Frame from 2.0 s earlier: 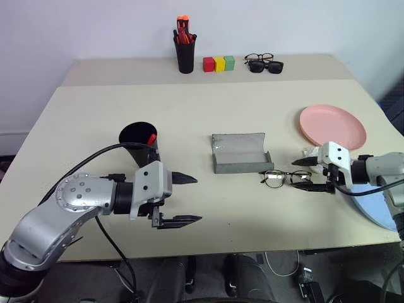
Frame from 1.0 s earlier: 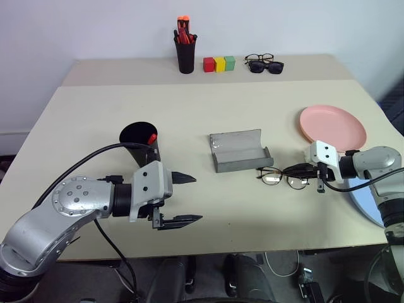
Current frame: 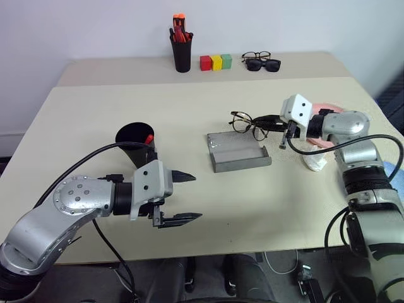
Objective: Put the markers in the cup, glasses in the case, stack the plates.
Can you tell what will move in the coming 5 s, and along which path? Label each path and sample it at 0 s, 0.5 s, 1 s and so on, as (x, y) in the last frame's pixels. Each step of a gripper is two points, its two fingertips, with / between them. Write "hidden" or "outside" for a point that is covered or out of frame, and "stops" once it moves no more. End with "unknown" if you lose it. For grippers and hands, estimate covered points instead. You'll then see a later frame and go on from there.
round tortoiseshell eyeglasses: (250, 126) (244, 148) (242, 152) (244, 152) (247, 152) (249, 152) (250, 152) (248, 151) stops
gray glasses case: (238, 151) (236, 150) (237, 151) (240, 151) (243, 150) (244, 150) (245, 150) (246, 150) (246, 149) (249, 147) (249, 147)
left gripper: (196, 179)/(203, 215) (196, 177)/(203, 212) (196, 177)/(203, 212) (220, 132)/(224, 156) (243, 87)/(245, 100) (259, 53)/(258, 57) (247, 76)/(245, 80) (241, 89)/(239, 93) (244, 88)/(242, 93) (249, 98)/(246, 102) (246, 118)/(242, 121)
right gripper: (252, 121)/(252, 123) (244, 143)/(244, 145) (249, 133)/(242, 162) (255, 130)/(244, 158) (260, 128)/(245, 154) (261, 125)/(243, 151) (263, 120)/(246, 147) (258, 123)/(242, 150) (254, 127)/(239, 153) (281, 126)/(255, 148) (294, 129)/(265, 148)

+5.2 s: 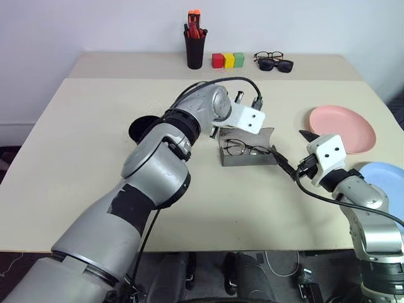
round tortoiseshell eyeglasses: (247, 148) (247, 153) (248, 155) (249, 155) (249, 154) (248, 151) (247, 150) (243, 157) (238, 160) stops
gray glasses case: (249, 147) (248, 149) (249, 150) (249, 150) (249, 150) (247, 150) (249, 150) (246, 165) (242, 174) stops
left gripper: (245, 126)/(241, 129) (246, 145)/(241, 151) (256, 140)/(251, 151) (261, 140)/(257, 160) (258, 140)/(251, 176) (252, 141)/(246, 179) (245, 154)/(240, 178) (231, 172)/(227, 185) (227, 179)/(223, 190) (237, 167)/(230, 194) (268, 81)/(266, 117)
right gripper: (299, 131)/(270, 148) (304, 138)/(276, 157) (302, 133)/(275, 152) (304, 141)/(279, 160) (357, 145)/(318, 151) (345, 189)/(315, 206) (344, 191)/(315, 208) (342, 186)/(312, 204) (336, 182)/(309, 201) (333, 181)/(306, 200) (306, 167)/(283, 189)

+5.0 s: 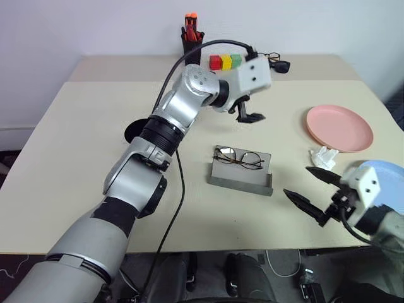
round tortoiseshell eyeglasses: (239, 158) (235, 157) (233, 157) (233, 158) (244, 148) (260, 128) (292, 132) (274, 131) (255, 129) (260, 130) (261, 130)
gray glasses case: (241, 171) (238, 170) (236, 170) (235, 170) (241, 172) (243, 169) (241, 169) (232, 168) (226, 170) (229, 171) (230, 172)
left gripper: (268, 81)/(266, 117) (210, 94)/(218, 131) (164, 128)/(176, 162) (157, 150)/(170, 183) (160, 151)/(175, 184) (163, 152)/(177, 183) (169, 148)/(182, 179) (172, 149)/(185, 179) (173, 152)/(187, 182) (178, 148)/(192, 178) (181, 146)/(196, 177)
right gripper: (306, 167)/(283, 189) (278, 156)/(265, 179) (258, 148)/(250, 171) (247, 152)/(242, 173) (244, 160)/(242, 163) (263, 138)/(262, 140) (300, 142)/(302, 138) (283, 142)/(286, 132) (265, 144)/(272, 121) (288, 111)/(270, 117) (281, 114)/(264, 129)

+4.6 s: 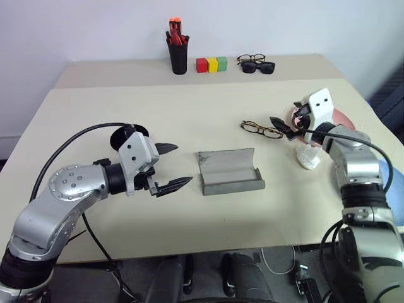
round tortoiseshell eyeglasses: (261, 130) (261, 130) (262, 130) (264, 126) (255, 122) (245, 118) (244, 119) (249, 126) (249, 130) (251, 132) (251, 136)
left gripper: (179, 147)/(193, 177) (181, 146)/(196, 177) (171, 147)/(187, 176) (165, 153)/(182, 182) (168, 157)/(184, 186) (169, 158)/(185, 187) (172, 159)/(187, 188) (174, 160)/(190, 188) (174, 159)/(190, 188) (175, 159)/(191, 187) (177, 159)/(193, 188)
right gripper: (294, 104)/(270, 117) (278, 117)/(262, 133) (277, 127)/(264, 137) (271, 131)/(268, 134) (261, 128)/(259, 131) (251, 124)/(248, 127) (247, 124)/(245, 128) (250, 130)/(249, 133) (250, 133)/(248, 137) (254, 133)/(254, 141) (265, 129)/(264, 148)

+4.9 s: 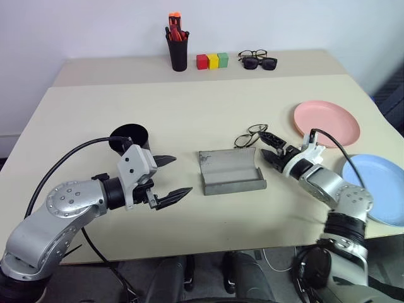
round tortoiseshell eyeglasses: (251, 136) (251, 136) (251, 136) (251, 136) (251, 136) (251, 136) (251, 136) (250, 136) (258, 129) (265, 128) (264, 126)
left gripper: (177, 158)/(193, 187) (180, 159)/(195, 189) (179, 162)/(193, 191) (175, 165)/(189, 195) (176, 166)/(190, 196) (177, 167)/(191, 197) (177, 167)/(191, 197) (178, 170)/(191, 201) (177, 172)/(190, 203) (180, 170)/(192, 201) (182, 169)/(194, 200)
right gripper: (259, 133)/(261, 150) (289, 114)/(277, 140) (274, 114)/(266, 140) (258, 114)/(254, 140) (263, 116)/(256, 142) (274, 114)/(257, 127) (230, 116)/(226, 119) (222, 137)/(218, 139) (234, 144)/(232, 146) (253, 144)/(250, 146) (266, 130)/(256, 135)

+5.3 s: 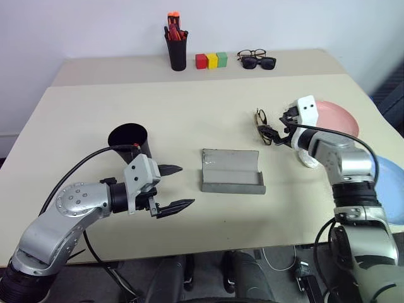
round tortoiseshell eyeglasses: (264, 126) (254, 128) (251, 129) (251, 129) (251, 129) (250, 129) (241, 126) (240, 114) (234, 158) (230, 176) (234, 179)
left gripper: (183, 169)/(195, 199) (180, 170)/(193, 201) (179, 171)/(193, 202) (175, 172)/(189, 203) (171, 175)/(186, 205) (168, 176)/(185, 207) (165, 178)/(183, 208) (169, 175)/(186, 206) (173, 173)/(190, 203) (174, 173)/(190, 203) (192, 163)/(200, 181)
right gripper: (280, 118)/(258, 128) (256, 129)/(237, 139) (249, 123)/(240, 128) (252, 120)/(248, 122) (246, 121)/(243, 123) (241, 124)/(238, 126) (242, 124)/(240, 125) (243, 113)/(242, 114) (238, 154)/(237, 157) (235, 171)/(237, 187) (254, 169)/(251, 190)

